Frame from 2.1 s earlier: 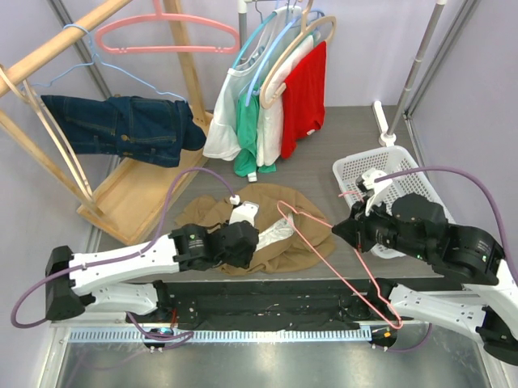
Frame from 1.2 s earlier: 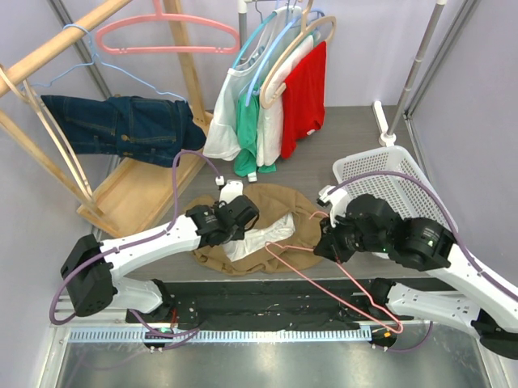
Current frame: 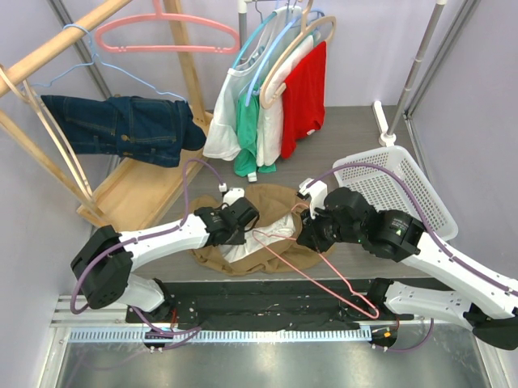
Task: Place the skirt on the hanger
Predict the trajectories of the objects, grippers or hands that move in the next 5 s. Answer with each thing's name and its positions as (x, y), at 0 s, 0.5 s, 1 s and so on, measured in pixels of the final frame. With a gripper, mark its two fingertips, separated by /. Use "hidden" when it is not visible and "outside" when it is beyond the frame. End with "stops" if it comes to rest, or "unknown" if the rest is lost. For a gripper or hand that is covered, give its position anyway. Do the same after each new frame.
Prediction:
thin pink wire hanger: (312, 264) (311, 263) (303, 259) (285, 252) (281, 250) (267, 245) (256, 240) (254, 238) (256, 234) (263, 232) (264, 233)
robot's left gripper: (232, 237)/(239, 237) (234, 232)/(234, 232) (226, 220)/(226, 220) (224, 219)/(224, 219) (219, 218)/(219, 218) (217, 218)/(217, 218) (208, 214)/(218, 212) (185, 214)/(202, 210) (184, 209)/(212, 207) (221, 204)/(241, 215) (243, 215)/(250, 223)
robot's right gripper: (299, 240)/(299, 239) (298, 239)/(298, 238) (290, 236)/(291, 236) (272, 231)/(272, 231) (270, 232)/(270, 231) (253, 227)/(254, 226) (244, 221)/(245, 220) (244, 217)/(244, 217) (245, 214)/(245, 213) (252, 208)/(253, 207) (257, 217)/(257, 217)

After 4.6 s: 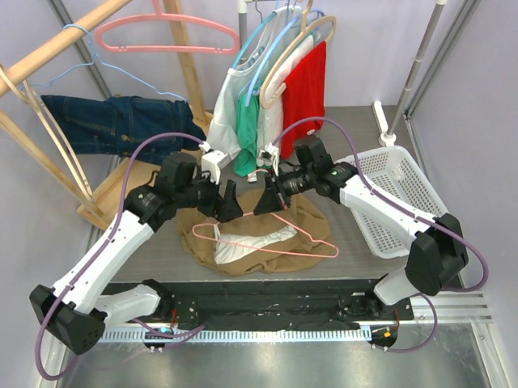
thin pink wire hanger: (264, 232) (264, 233) (261, 230) (244, 216) (241, 207) (239, 194) (238, 191) (236, 195) stops
robot's left gripper: (225, 202)/(243, 213) (246, 217)/(251, 223) (251, 222)/(251, 222) (239, 211)/(239, 212) (232, 201)/(232, 201) (233, 189)/(234, 189) (233, 186)/(233, 186) (229, 192)/(229, 192) stops
robot's right gripper: (254, 212)/(254, 212) (256, 217)/(256, 216) (255, 212)/(255, 212) (253, 198)/(263, 188) (286, 216)/(294, 213) (291, 256)/(291, 256) (287, 232)/(288, 232) (283, 203)/(292, 201) (285, 210)/(293, 208) (282, 213)/(291, 210) (274, 225)/(284, 221)

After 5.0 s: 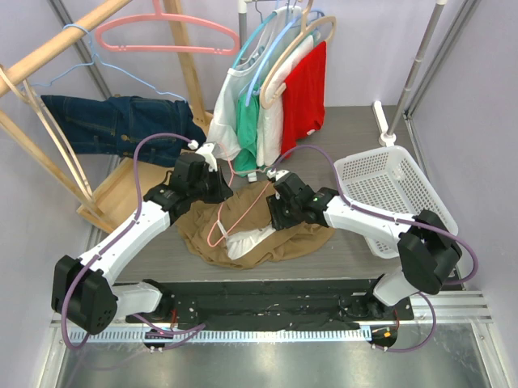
thin pink wire hanger: (238, 196) (238, 196) (238, 196) (238, 196) (238, 196) (238, 196) (236, 197) (235, 195) (236, 191) (232, 208) (234, 216)
robot's left gripper: (231, 192)/(231, 192) (231, 192)/(231, 192) (231, 192)/(231, 192) (230, 192)/(231, 192) (230, 192)/(230, 192) (230, 192)/(230, 192) (229, 193)/(230, 193) (226, 190)/(226, 190) (227, 192)/(227, 192) (225, 211)/(225, 212) (225, 222)/(225, 223)
robot's right gripper: (274, 225)/(284, 221) (287, 221)/(297, 219) (289, 220)/(300, 218) (284, 215)/(294, 214) (283, 220)/(290, 219) (281, 215)/(285, 214) (286, 213)/(286, 213) (299, 182)/(299, 182) stops

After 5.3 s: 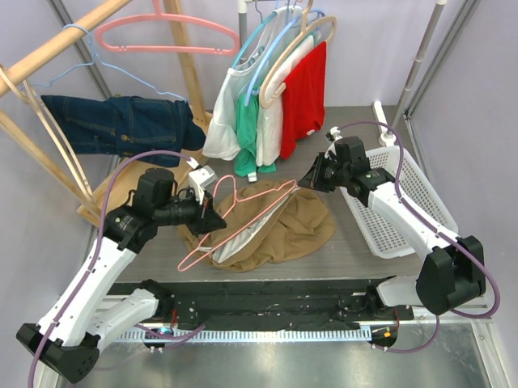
robot's left gripper: (226, 224)/(226, 224) (229, 229)/(229, 229) (227, 226)/(227, 226) (226, 224)/(226, 224) (228, 227)/(229, 227) (230, 228)/(230, 228) (233, 231)/(233, 231) (235, 234)/(235, 235) (237, 235)/(237, 235) (239, 233)/(239, 234) (241, 232)/(241, 232)
robot's right gripper: (301, 183)/(301, 183) (303, 181)/(303, 181) (300, 179)/(300, 179) (301, 184)/(301, 184) (302, 183)/(302, 183) (302, 182)/(302, 182) (301, 178)/(301, 178) (300, 172)/(300, 172) (294, 162)/(294, 162) (289, 169)/(289, 169) (279, 174)/(279, 174)

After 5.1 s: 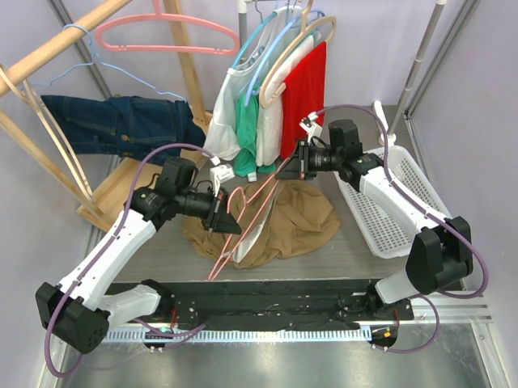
brown pleated skirt: (261, 222) (261, 222) (261, 223) (261, 225) (261, 226) (261, 227) (261, 228) (243, 211) (214, 205) (219, 216) (219, 217)
thin pink wire hanger: (241, 219) (244, 207) (243, 210) (241, 215) (244, 209) (252, 192) (248, 172) (193, 143) (181, 143) (183, 165) (180, 166)
robot's left gripper: (241, 230)/(241, 230) (239, 217)/(239, 217) (239, 217)/(239, 217) (237, 225)/(238, 225) (237, 223)/(237, 223) (211, 191)/(231, 203) (167, 174)/(201, 176) (145, 182)/(180, 178) (153, 172)/(181, 165) (174, 158)/(196, 149) (184, 152)/(191, 148)
robot's right gripper: (276, 177)/(276, 177) (280, 175)/(290, 175) (276, 172)/(282, 160) (274, 185)/(273, 167) (273, 198)/(273, 193) (278, 192)/(278, 192) (270, 174)/(270, 174) (221, 141)/(221, 141) (206, 148)/(206, 148) (202, 167)/(202, 167) (200, 169)/(200, 169)

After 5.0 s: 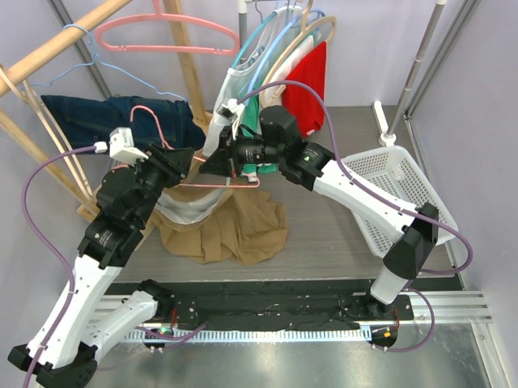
brown pleated skirt: (219, 217) (219, 216) (215, 216) (205, 210) (185, 199) (173, 189) (165, 182) (164, 180) (163, 178) (163, 176) (166, 180)
thin pink wire hanger: (180, 166) (174, 164) (168, 156) (159, 141) (135, 117) (113, 108) (100, 99) (103, 96) (102, 92) (104, 91) (107, 98)
robot's left gripper: (184, 151)/(191, 148) (188, 150)/(190, 149) (188, 153)/(188, 153) (184, 136)/(184, 136) (158, 104)/(159, 104) (127, 90)/(127, 90) (112, 78)/(112, 78) (122, 76)/(122, 76) (119, 68)/(119, 68) (123, 68)/(123, 67) (128, 88)/(128, 70)
robot's right gripper: (200, 169)/(200, 169) (195, 169)/(195, 169) (188, 172)/(198, 159) (216, 165)/(236, 144) (233, 170)/(255, 150) (237, 168)/(259, 149) (239, 169)/(262, 150) (240, 170)/(262, 153) stops

